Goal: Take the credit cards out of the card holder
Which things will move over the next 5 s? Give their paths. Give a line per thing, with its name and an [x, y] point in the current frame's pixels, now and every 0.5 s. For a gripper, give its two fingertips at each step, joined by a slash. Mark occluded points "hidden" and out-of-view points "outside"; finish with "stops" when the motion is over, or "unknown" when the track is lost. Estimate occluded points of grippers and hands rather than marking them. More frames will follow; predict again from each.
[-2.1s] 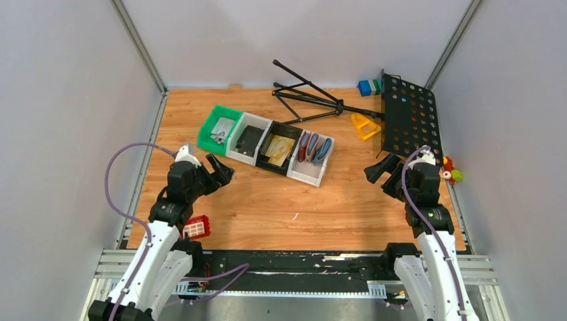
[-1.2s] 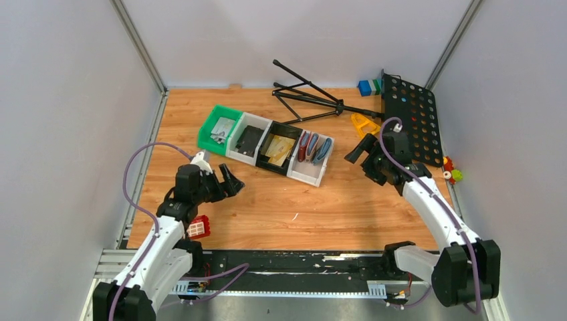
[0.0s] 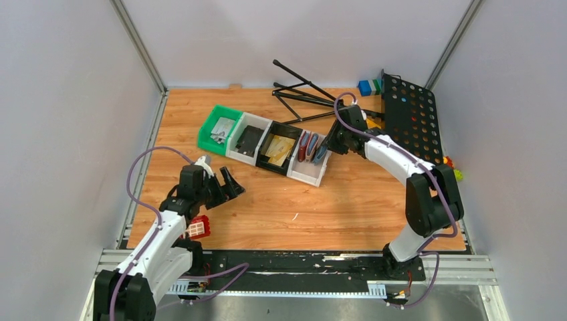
blue card holder: [321, 149] [320, 148] [320, 147] [308, 174] [301, 186] [297, 189] [293, 191] [285, 191] [274, 187] [271, 183] [272, 183]
robot's left gripper: [225, 198]/[243, 190] [228, 198]/[245, 189] [236, 193]/[251, 187] [244, 180]/[257, 178] [264, 161]/[273, 163] [287, 173]/[290, 180] [290, 177]/[290, 178] [284, 180]/[284, 180] [271, 175]/[271, 175] stops
robot's right gripper: [324, 144]/[329, 146] [324, 143]/[325, 144] [327, 138]/[328, 139] [315, 166]/[316, 166] [309, 176]/[310, 176] [305, 177]/[305, 176] [300, 175]/[300, 174] [296, 176]/[306, 171] [294, 184]/[319, 176] [290, 190]/[313, 180] [269, 189]/[289, 180]

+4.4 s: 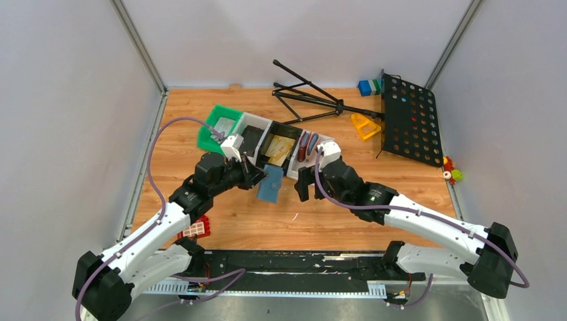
blue card holder: [270, 184] [272, 183] [273, 182] [274, 182] [275, 189] [276, 197] [278, 205] [283, 215] stops
robot's left gripper: [267, 173]/[267, 173] [268, 173]/[268, 173] [267, 173]/[267, 173] [268, 173]/[268, 173] [269, 174]/[269, 174] [270, 177]/[270, 177] [270, 195]/[270, 195] [261, 205]/[271, 205] [265, 213]/[279, 216] [269, 215]/[284, 219] [270, 217]/[280, 219]
robot's right gripper: [296, 186]/[320, 177] [269, 191]/[290, 181] [278, 184]/[296, 180] [311, 186]/[328, 184] [283, 184]/[298, 179] [288, 183]/[289, 183] [296, 203]/[297, 203] [297, 209]/[298, 209] [295, 209]/[296, 209] stops

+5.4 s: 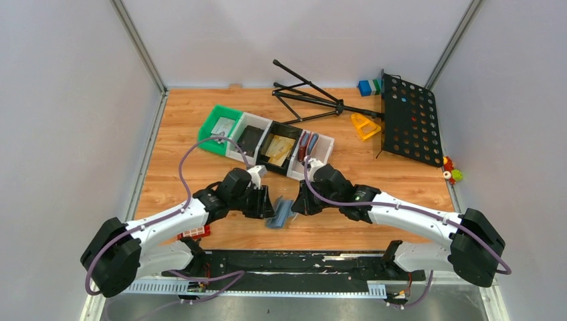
robot's left gripper: [269, 214]/[276, 214] [266, 208]/[266, 208] [260, 212]/[260, 212] [259, 215]/[259, 215] [258, 217]/[258, 217] [258, 218]/[258, 218] [258, 218]/[258, 218] [249, 204]/[257, 204] [252, 208]/[271, 212] [260, 210]/[280, 216] [265, 214]/[284, 221]
robot's right gripper: [293, 208]/[293, 208] [297, 206]/[298, 206] [299, 204]/[304, 203] [297, 211]/[317, 208] [297, 212]/[318, 209] [297, 225]/[317, 221] [302, 222]/[307, 221] [302, 216]/[303, 216] [299, 214]/[300, 214] stops

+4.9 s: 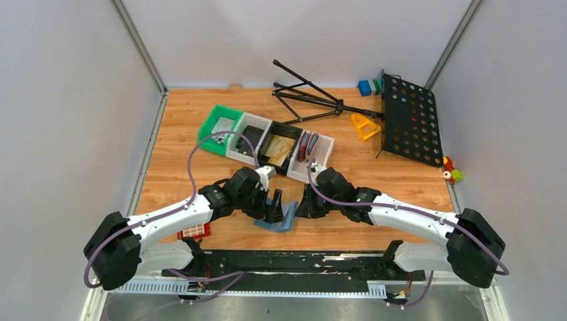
robot's left gripper: [265, 213]/[284, 219] [265, 218]/[284, 225] [267, 218]/[284, 224] [257, 216]/[265, 217] [250, 216]/[258, 217] [253, 204]/[266, 206] [271, 209]/[281, 211] [271, 213]/[285, 217] stops

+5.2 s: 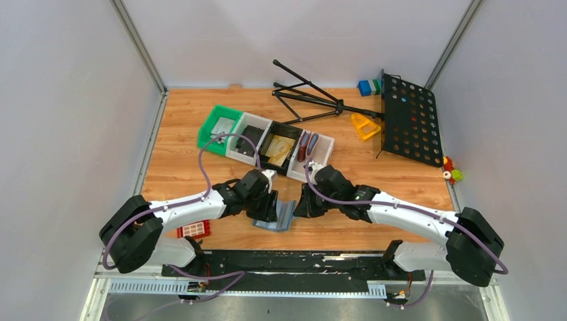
blue card holder: [275, 215] [277, 214] [277, 214] [281, 215] [282, 215] [279, 214] [274, 212] [270, 206] [266, 200] [264, 193] [270, 193]
robot's left gripper: [266, 217]/[276, 219] [249, 211]/[260, 211] [251, 214]/[267, 213] [263, 218]/[274, 217] [271, 220]/[272, 220] [269, 215]/[269, 215] [267, 214]/[267, 214] [261, 210]/[261, 210] [255, 205]/[255, 205] [254, 197]/[254, 197] [260, 197]/[260, 197]
robot's right gripper: [295, 214]/[296, 213] [296, 214]/[297, 213] [296, 214]/[297, 213] [302, 220]/[303, 220] [303, 219]/[304, 219] [298, 207]/[314, 204] [300, 188]/[322, 183] [289, 169]/[311, 161] [272, 166]/[295, 155] [269, 161]/[293, 149] [278, 180]/[298, 171]

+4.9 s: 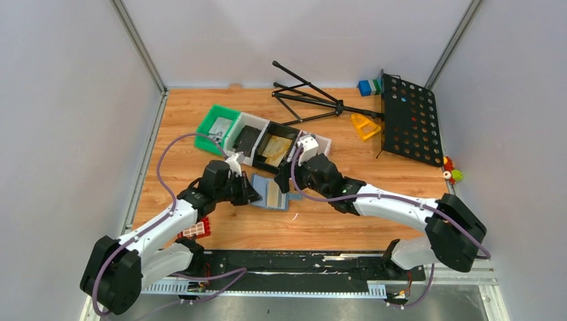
green bin with silver cards: [217, 129] [217, 129] [212, 128] [195, 128] [183, 128] stops
white bin with black cards: [246, 138] [246, 138] [241, 137] [225, 135] [212, 134] stops
black bin with gold cards: [276, 148] [276, 148] [271, 146] [255, 143] [242, 141] stops
white bin with wallets: [308, 157] [308, 157] [302, 155] [286, 151] [273, 148] stops
robot's right gripper: [276, 177]/[296, 169] [281, 185]/[300, 178] [323, 166]/[344, 168] [296, 152]/[311, 154] [297, 155]/[319, 152] [271, 160]/[292, 148] [274, 158]/[294, 147] [283, 157]/[305, 145] [276, 160]/[296, 149] [277, 153]/[297, 145] [279, 156]/[298, 148]

